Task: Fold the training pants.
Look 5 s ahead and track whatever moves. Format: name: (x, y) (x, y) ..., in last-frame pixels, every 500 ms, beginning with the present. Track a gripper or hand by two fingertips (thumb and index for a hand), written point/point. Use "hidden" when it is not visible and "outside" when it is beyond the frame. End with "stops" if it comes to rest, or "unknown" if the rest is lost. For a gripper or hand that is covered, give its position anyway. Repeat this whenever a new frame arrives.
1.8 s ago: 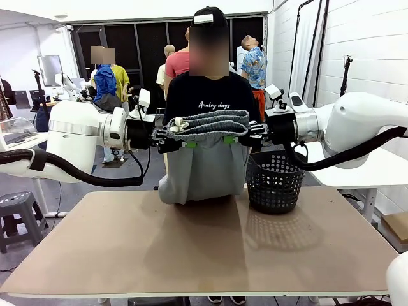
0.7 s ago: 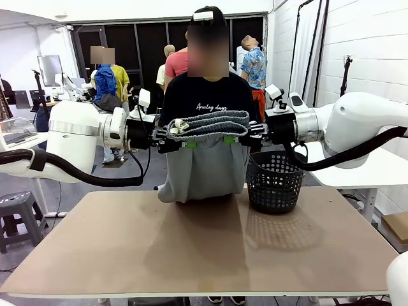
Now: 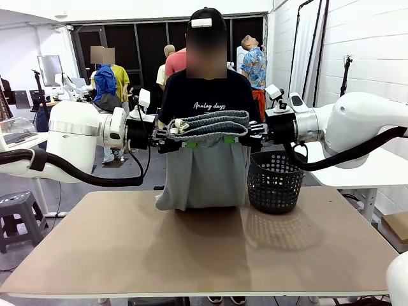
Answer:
grey training pants: (205, 161) (206, 163) (205, 166) (205, 166) (205, 167) (205, 171) (205, 172) (205, 173) stops
hand on the left: outside outside outside outside outside (192, 117)/(187, 120) (187, 113)/(183, 117) (182, 108)/(179, 115) (177, 104)/(175, 112) (181, 109)/(176, 116) (203, 102)/(205, 94)
hand on the right: outside outside outside outside outside outside outside outside (231, 103)/(232, 110) (227, 113)/(234, 120) (225, 115)/(227, 127)

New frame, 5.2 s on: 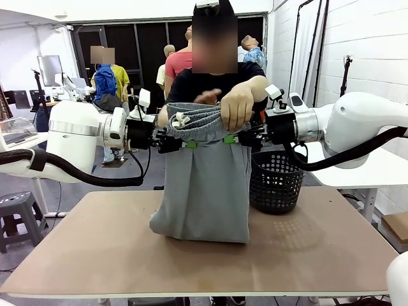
hand on the left: (215, 104)/(221, 91) (218, 111)/(219, 111) (219, 115)/(218, 123) stops
hand on the right: (225, 115)/(226, 128) (226, 113)/(226, 123) (244, 94)/(247, 98) (270, 68)/(278, 66) outside outside outside outside outside outside outside
robot's left gripper: (197, 143)/(197, 143) (197, 143)/(197, 143) (197, 143)/(197, 143) (197, 143)/(197, 143) (197, 143)/(197, 143) (197, 143)/(197, 143) (197, 144)/(197, 142) (195, 147)/(196, 138) (192, 149)/(193, 134) (191, 149)/(192, 135) (184, 151)/(184, 138)
robot's right gripper: (224, 138)/(224, 139) (224, 138)/(224, 138) (224, 138)/(224, 138) (224, 138)/(224, 138) (224, 138)/(224, 138) (224, 138)/(224, 138) (224, 137)/(224, 139) (226, 134)/(226, 142) (228, 132)/(230, 143) (231, 133)/(231, 143) (240, 135)/(239, 144)

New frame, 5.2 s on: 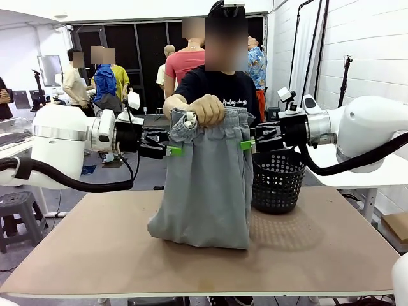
robot's left gripper: (182, 152)/(181, 138) (180, 150)/(176, 137) (178, 146)/(171, 134) (182, 148)/(178, 135) (182, 152)/(180, 138) (182, 154)/(181, 140) (185, 153)/(183, 142) (191, 156)/(189, 146) (195, 154)/(195, 145) (196, 144)/(195, 135) (201, 146)/(200, 141)
robot's right gripper: (242, 134)/(241, 144) (240, 134)/(236, 142) (239, 135)/(236, 142) (238, 141)/(238, 146) (236, 144)/(237, 150) (233, 141)/(232, 147) (225, 144)/(223, 153) (224, 147)/(221, 157) (220, 143)/(218, 152) (222, 137)/(220, 145) (217, 140)/(216, 144)

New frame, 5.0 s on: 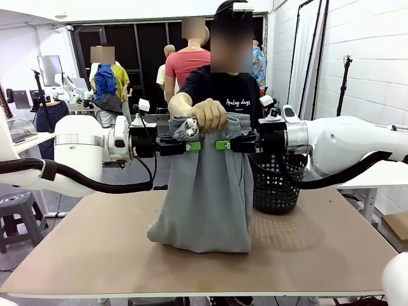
hand on the left: (224, 119)/(221, 128) (224, 118)/(223, 126) (230, 111)/(231, 110) (245, 99)/(239, 86) outside outside outside outside outside outside outside

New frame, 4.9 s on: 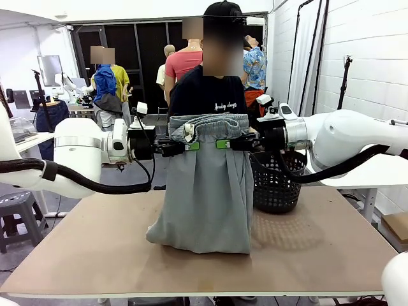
grey training pants: (207, 185) (205, 181) (200, 171) (192, 157) (194, 147) (200, 163) (200, 181) (201, 198) (201, 212) (201, 213) (199, 221)
black perforated basket: (276, 180) (276, 169) (286, 149) (316, 136) (327, 144) stops
hand on the left: outside (258, 140)/(266, 148) (282, 130)/(288, 136) (319, 123)/(325, 126) (339, 131)/(341, 136) (300, 163)/(303, 173) outside outside outside outside outside
robot's left gripper: (199, 145)/(199, 145) (199, 142)/(199, 142) (193, 125)/(193, 124) (191, 104)/(191, 103) (191, 99)/(190, 98) (194, 117)/(193, 116) (193, 135)/(193, 134) (193, 161)/(193, 161) (194, 183)/(194, 182) (195, 185)/(195, 185) (190, 194)/(190, 194)
robot's right gripper: (216, 143)/(217, 144) (216, 140)/(216, 141) (206, 123)/(206, 124) (199, 105)/(199, 106) (200, 98)/(199, 100) (211, 115)/(211, 116) (212, 134)/(212, 135) (214, 164)/(214, 164) (218, 186)/(218, 187) (216, 186)/(216, 186) (212, 196)/(212, 196)

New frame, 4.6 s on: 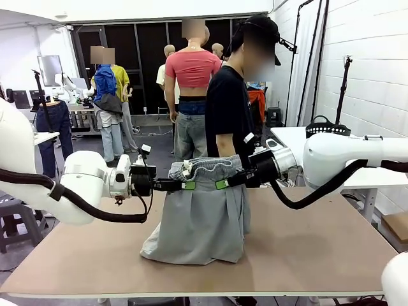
grey training pants: (201, 213) (199, 222) (197, 231) (196, 236) (194, 234) (194, 231) stops
hand on the right: outside outside outside outside outside outside (211, 180)/(210, 184) (209, 180)/(208, 185) (207, 179)/(206, 185) (204, 179)/(203, 186) (201, 180)/(200, 186)
robot's left gripper: (195, 186)/(195, 185) (189, 197)/(189, 196) (187, 210)/(187, 210) (185, 214)/(185, 215) (183, 211)/(183, 212) (184, 212)/(184, 213) (185, 205)/(185, 206) (189, 208)/(189, 209) stops
robot's right gripper: (216, 186)/(216, 186) (211, 201)/(211, 201) (209, 214)/(209, 214) (206, 218)/(205, 217) (202, 215)/(202, 215) (202, 214)/(202, 214) (202, 207)/(202, 206) (206, 210)/(205, 209) stops

